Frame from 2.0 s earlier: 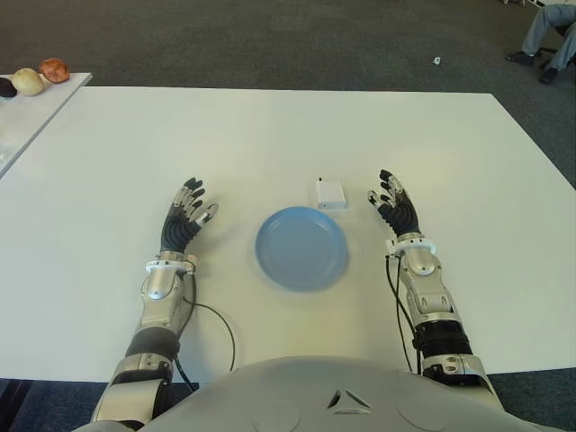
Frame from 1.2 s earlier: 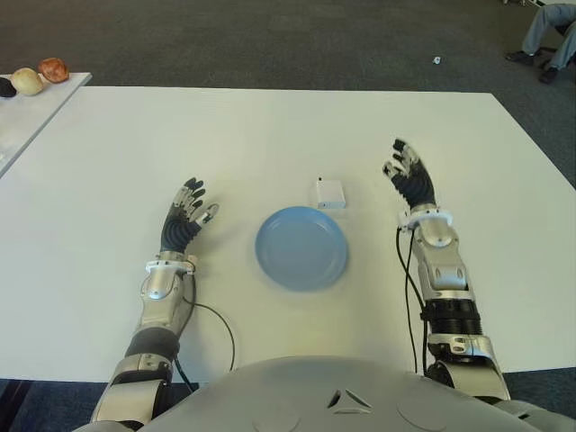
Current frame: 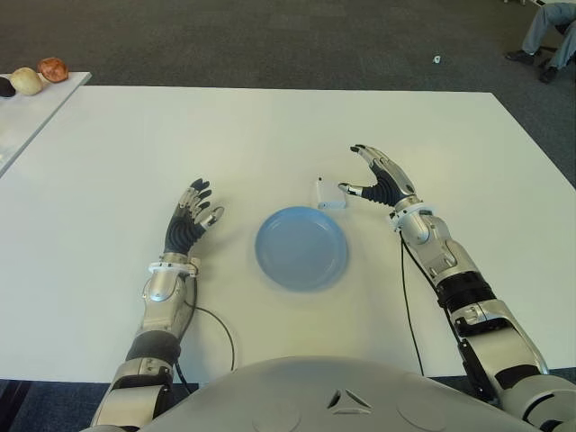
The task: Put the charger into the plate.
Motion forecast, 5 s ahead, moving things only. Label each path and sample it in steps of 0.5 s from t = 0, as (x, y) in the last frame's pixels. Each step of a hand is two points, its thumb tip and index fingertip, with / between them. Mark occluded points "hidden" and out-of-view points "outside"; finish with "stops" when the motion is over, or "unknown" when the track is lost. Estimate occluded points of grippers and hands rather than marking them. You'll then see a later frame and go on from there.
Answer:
white charger: (330, 193) (330, 193) (330, 193) (330, 193) (330, 193) (329, 192) (329, 192) (329, 192) (328, 193) (334, 198) (358, 206)
left robot hand: (222, 208)/(201, 180) (223, 209)/(202, 180) (224, 210)/(204, 181) (228, 212)/(208, 182) (228, 214)/(208, 184) (226, 218)/(205, 188) (224, 222)/(203, 192) (224, 226)/(203, 196) stops
right robot hand: (339, 185)/(356, 145) (336, 194)/(349, 156) (332, 196)/(343, 160) (329, 205)/(337, 167) (332, 216)/(330, 178) (333, 217)/(330, 179) (333, 217)/(330, 179) (333, 217)/(329, 180) (334, 217)/(326, 183) (345, 219)/(329, 190) (379, 227)/(356, 197)

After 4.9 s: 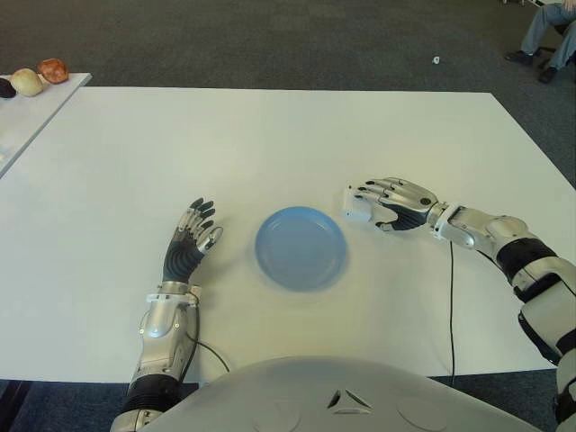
white charger: (357, 204) (363, 213) (366, 218) stops
left robot hand: (221, 228)/(202, 199) (220, 226)/(203, 198) (218, 225)/(202, 197) (218, 225)/(202, 197) (218, 225)/(205, 198) (217, 225)/(212, 201) stops
right robot hand: (377, 224)/(355, 195) (385, 240)/(360, 203) (388, 248)/(363, 208) (387, 247)/(369, 208) (383, 242)/(376, 204) (386, 222)/(392, 180) (386, 217)/(394, 175) (380, 219)/(389, 180) (373, 225)/(383, 190) (366, 231)/(373, 203) (361, 229)/(370, 201)

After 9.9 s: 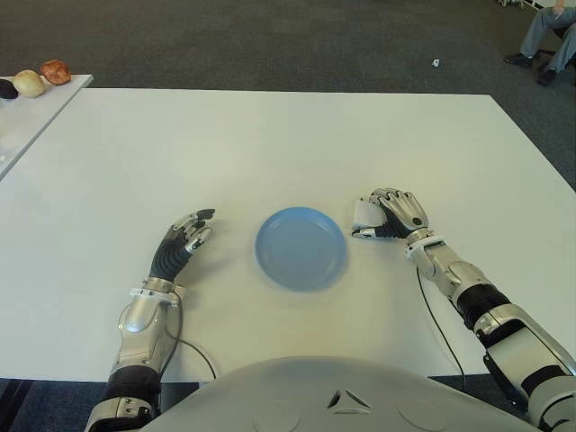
white charger: (369, 216) (370, 217) (373, 217) (380, 217) (389, 212) (394, 198) (390, 191) (367, 196) (339, 202) (320, 207) (307, 212)
right robot hand: (353, 234)/(370, 199) (354, 234)/(371, 200) (355, 234)/(373, 200) (363, 234)/(382, 200) (371, 229)/(391, 194) (374, 216)/(398, 180) (368, 210)/(394, 173) (348, 215)/(371, 178) (321, 221)/(342, 183) (303, 226)/(324, 188) (291, 230)/(311, 192)

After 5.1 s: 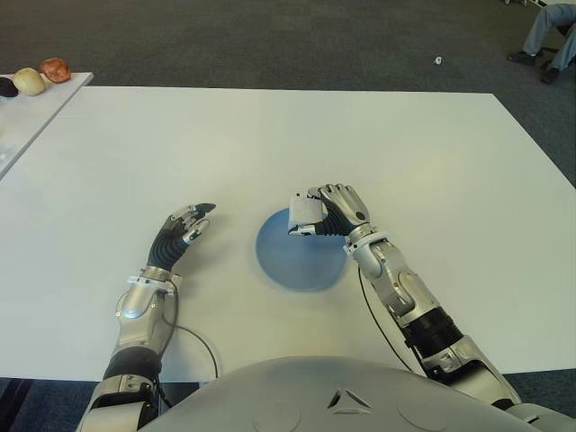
white charger: (305, 212) (309, 227) (304, 240) stops
right robot hand: (289, 231)/(309, 193) (294, 246)/(307, 205) (288, 229)/(300, 184) (305, 214)/(319, 169) (337, 192)/(356, 150) (364, 190)/(394, 151) (373, 193)/(406, 159) (363, 206)/(393, 180) (355, 212)/(383, 185) (350, 216)/(378, 185) (348, 217)/(375, 185)

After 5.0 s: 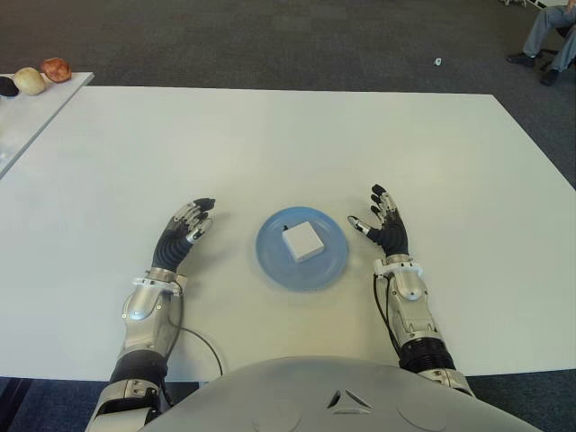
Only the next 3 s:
left robot hand: (211, 220)/(214, 201) (228, 217)/(227, 195) (245, 214)/(239, 190) (264, 211)/(257, 185) (270, 206)/(263, 182) (271, 200)/(261, 176) (265, 197)/(252, 173)

